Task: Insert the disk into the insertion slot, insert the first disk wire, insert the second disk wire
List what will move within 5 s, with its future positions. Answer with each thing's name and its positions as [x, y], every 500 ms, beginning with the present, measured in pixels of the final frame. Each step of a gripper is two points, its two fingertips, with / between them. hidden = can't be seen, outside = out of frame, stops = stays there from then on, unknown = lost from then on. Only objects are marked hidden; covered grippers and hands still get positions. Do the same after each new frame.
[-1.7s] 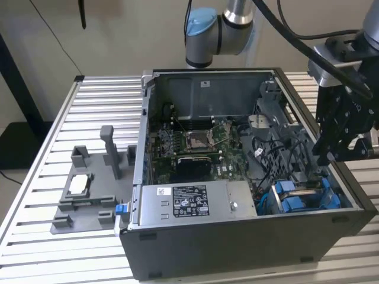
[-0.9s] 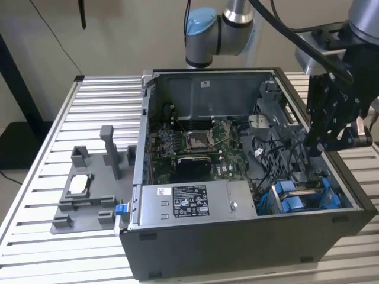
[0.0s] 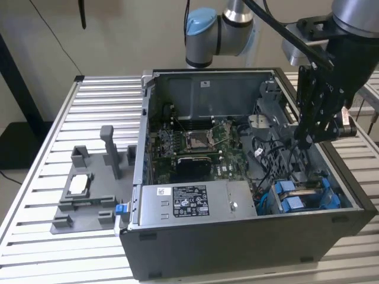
black two-finger gripper: [300, 147]/[295, 136] [295, 145]/[290, 134] [291, 144]/[287, 133] [288, 143]/[284, 133] [286, 144]/[282, 134] [284, 145]/[280, 135] [283, 146]/[278, 136] [282, 146]/[278, 137] stops

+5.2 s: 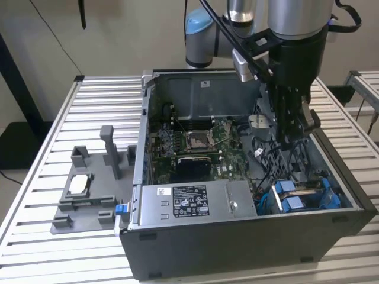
black disk cable with white tag: [262, 150] [264, 150] [265, 150] [265, 150] [266, 150] [268, 151] [270, 152] [272, 153] [273, 154] stops
black two-finger gripper: [282, 149]/[278, 140] [281, 148]/[278, 143] [280, 148]/[279, 145] [281, 149]/[279, 145] [282, 149]/[280, 146] [284, 153]/[283, 149] [289, 159]/[287, 155] [293, 166]/[291, 162] [294, 169]/[293, 165] stops

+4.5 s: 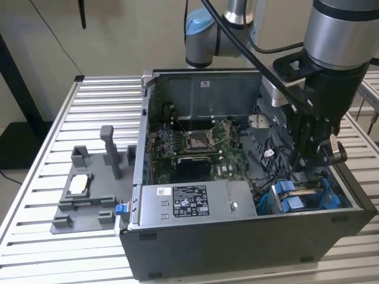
black two-finger gripper: [294, 170]/[293, 166] [295, 171]/[293, 167] [296, 172]/[294, 168] [297, 173]/[295, 168] [298, 173]/[295, 169] [300, 176]/[295, 167] [301, 177]/[295, 167] [300, 178]/[295, 168] [300, 179]/[294, 170] stops

